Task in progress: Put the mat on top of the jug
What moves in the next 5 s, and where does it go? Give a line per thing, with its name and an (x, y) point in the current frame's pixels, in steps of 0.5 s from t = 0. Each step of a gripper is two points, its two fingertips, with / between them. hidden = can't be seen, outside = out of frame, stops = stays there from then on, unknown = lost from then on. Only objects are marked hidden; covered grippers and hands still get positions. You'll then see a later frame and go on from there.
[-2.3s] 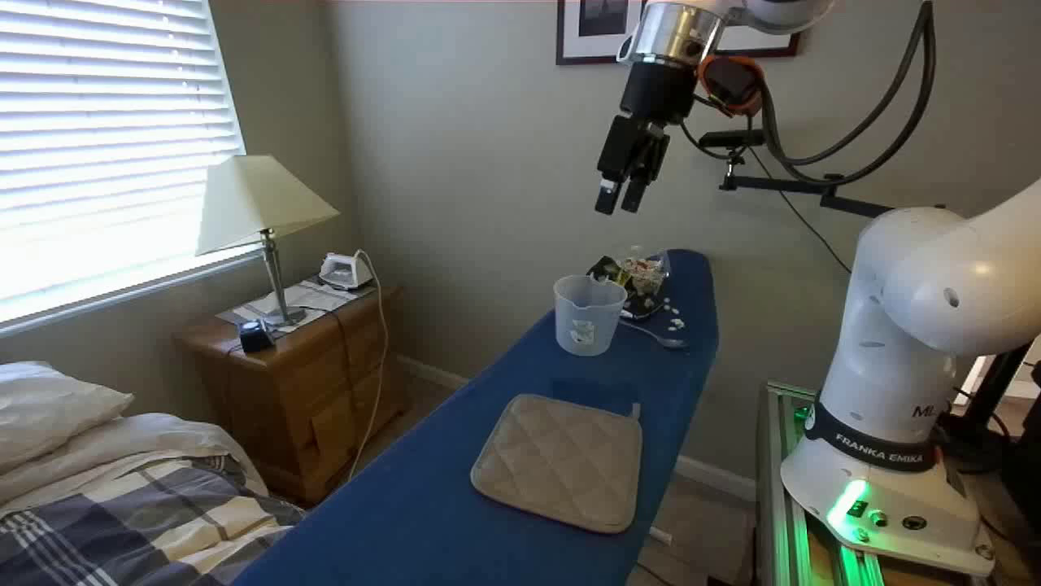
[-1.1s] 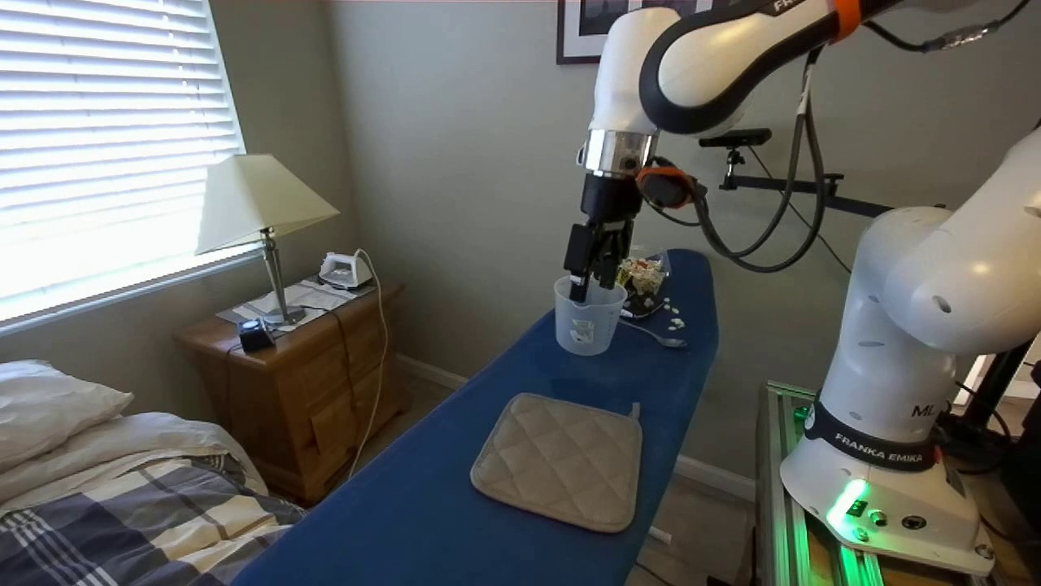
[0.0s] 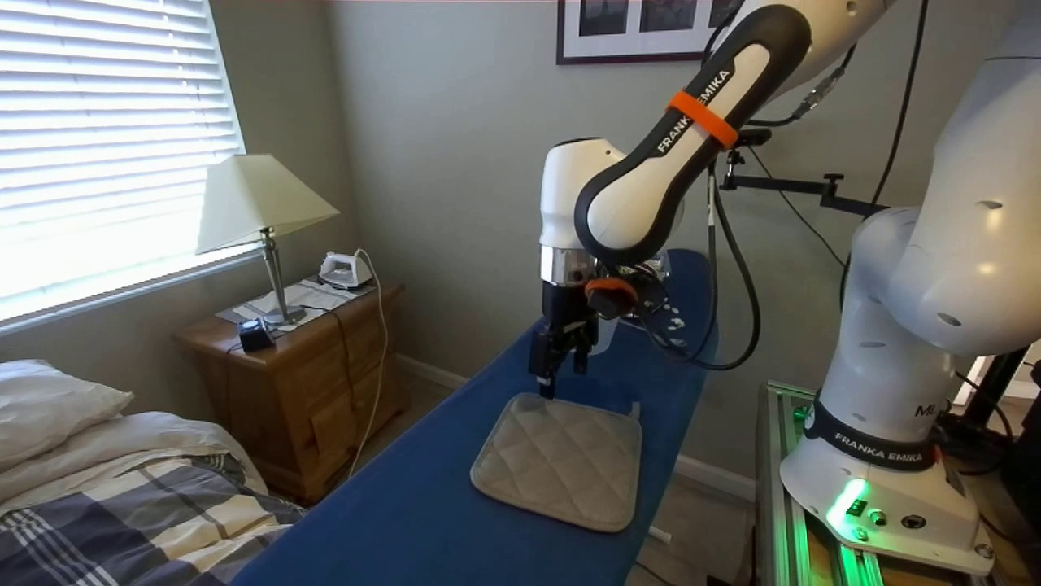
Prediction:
grey quilted mat: (561, 461) (561, 461) (561, 462) (561, 463) (565, 458) (566, 456) (567, 454) (566, 453) (563, 445) (557, 412) (554, 340)
gripper: (578, 374)/(548, 396) (578, 396)/(550, 420) (571, 410)/(558, 422) (564, 417)/(563, 418) (576, 407)/(565, 422) (587, 392)/(570, 424) (591, 395)/(574, 427) (586, 408)/(578, 425) (579, 408)/(577, 412) (574, 368)/(572, 372) (576, 291)/(572, 294)

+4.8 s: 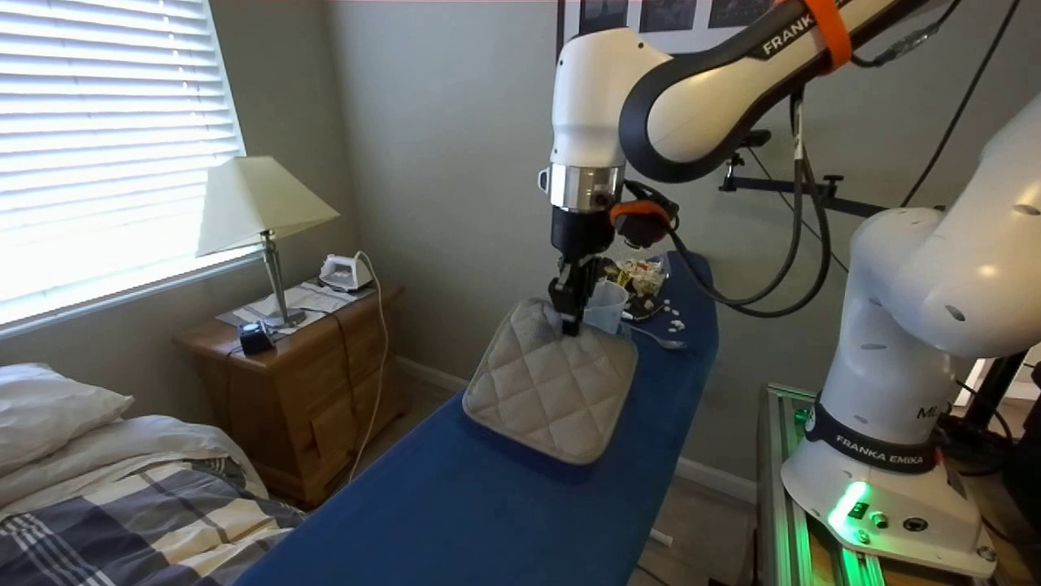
grey quilted mat: (551, 379) (557, 301) (562, 295) (574, 273) (590, 255) (599, 254) (594, 263) (595, 274) (597, 277) stops
gripper: (573, 326)/(569, 330) (592, 255)/(588, 257) (592, 260)/(588, 262) (605, 238)/(601, 239) (622, 227)/(618, 228) (633, 229)/(628, 229) (622, 240)/(618, 240) (622, 256)/(618, 256) (624, 263)/(620, 263) (630, 266)/(620, 267) (641, 262)/(614, 265)

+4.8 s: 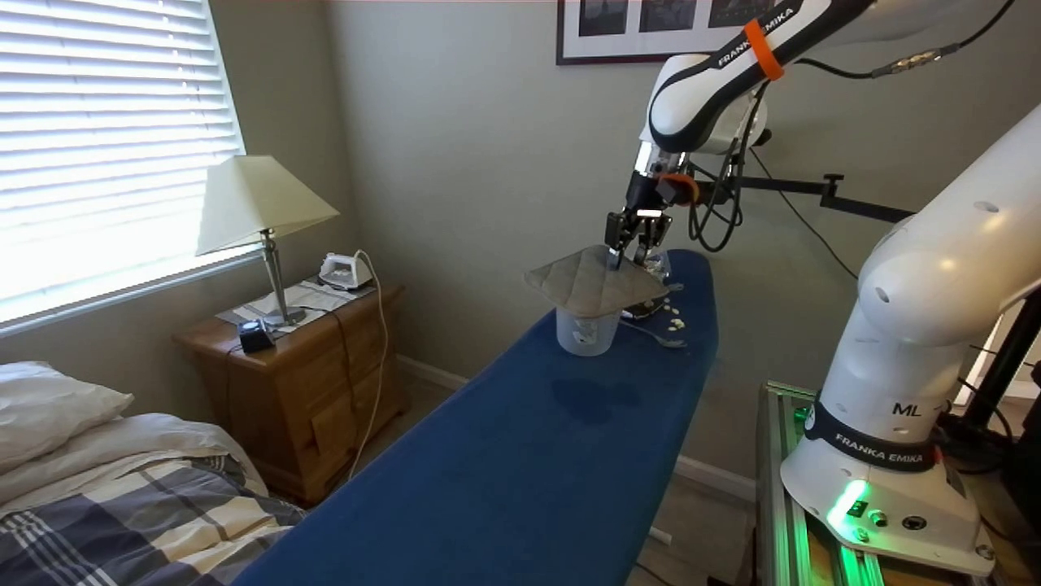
gripper: (636, 265)/(616, 267) (646, 258)/(613, 261) (644, 260)/(609, 262) (634, 261)/(598, 261) (631, 263)/(595, 263) (676, 260)/(640, 267) (691, 256)/(655, 265) (713, 259)/(676, 266) (723, 268)/(686, 275) (712, 277)/(678, 285) (689, 292)/(657, 298)

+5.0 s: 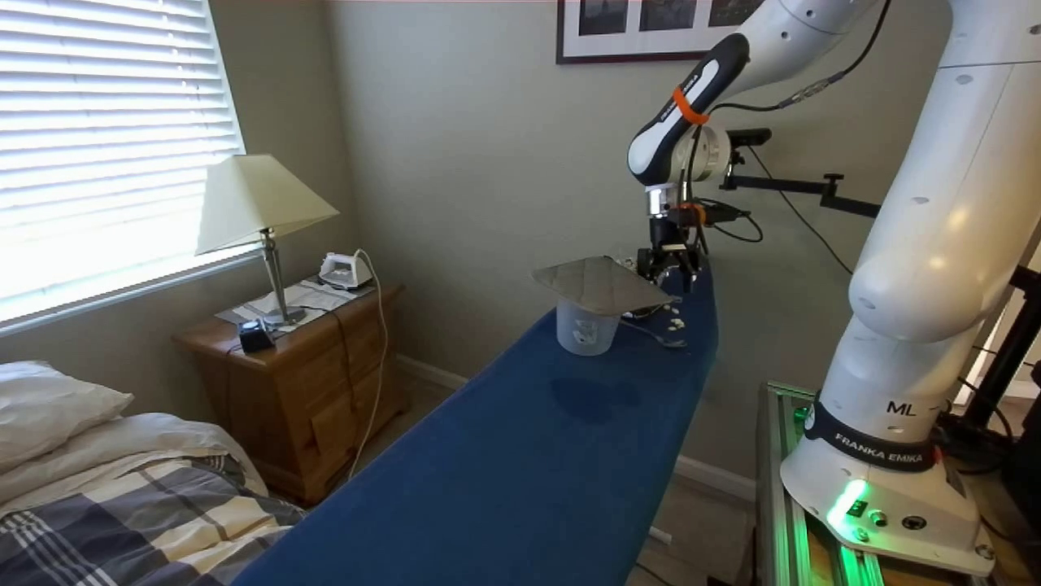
gripper: (689, 292)/(657, 298) (678, 303)/(646, 309) (675, 307)/(645, 313) (673, 312)/(642, 319) (670, 316)/(641, 323) (670, 318)/(641, 325) (669, 319)/(639, 327) (663, 326)/(646, 330) (655, 327)/(651, 328) (653, 327)/(650, 328) (645, 317)/(642, 318)

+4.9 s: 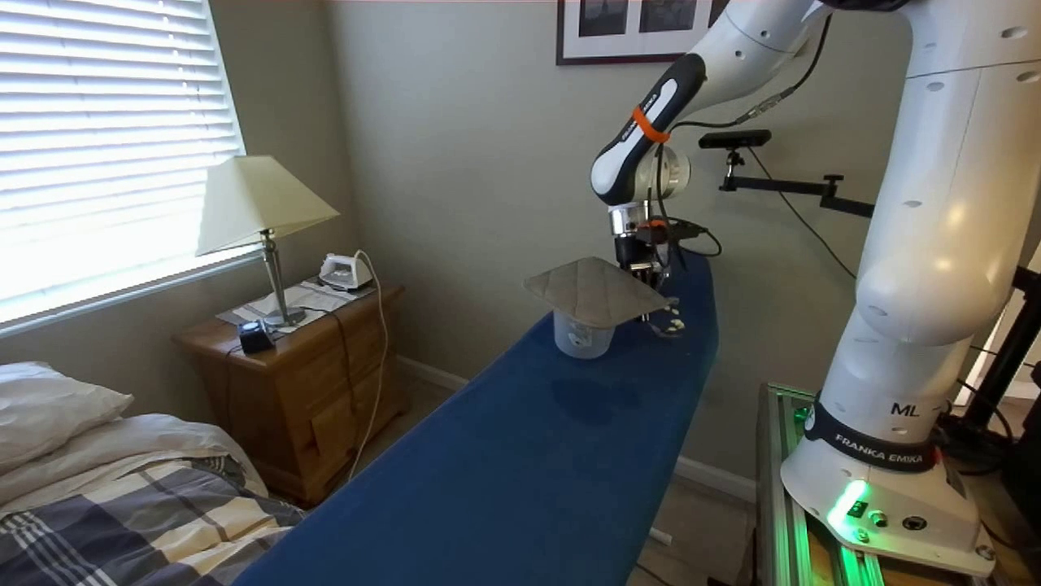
metal spoon: (654, 324) (670, 313) (679, 297) (672, 273) (642, 254) (613, 265) (584, 275) (576, 279) stops
gripper: (644, 320)/(642, 320) (663, 302)/(661, 303) (675, 296)/(672, 297) (666, 265)/(664, 267) (635, 250)/(633, 251) (601, 263)/(599, 264) (577, 275)/(574, 275) (571, 277)/(569, 278) (573, 279)/(567, 281) (579, 276)/(557, 280) (578, 276)/(553, 281)

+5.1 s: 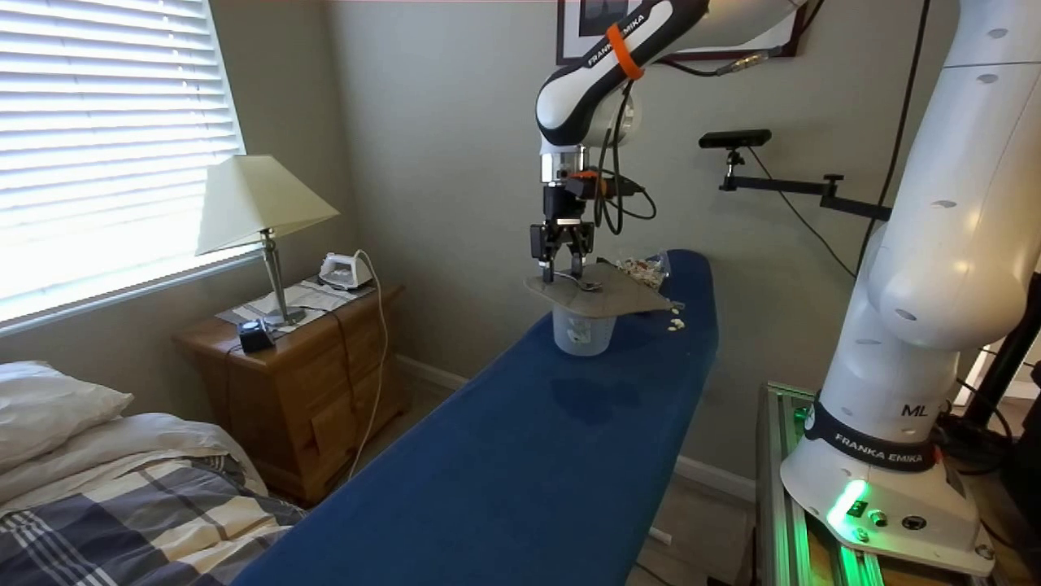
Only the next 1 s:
gripper: (577, 276)/(551, 281) (575, 273)/(543, 279) (572, 253)/(539, 258)

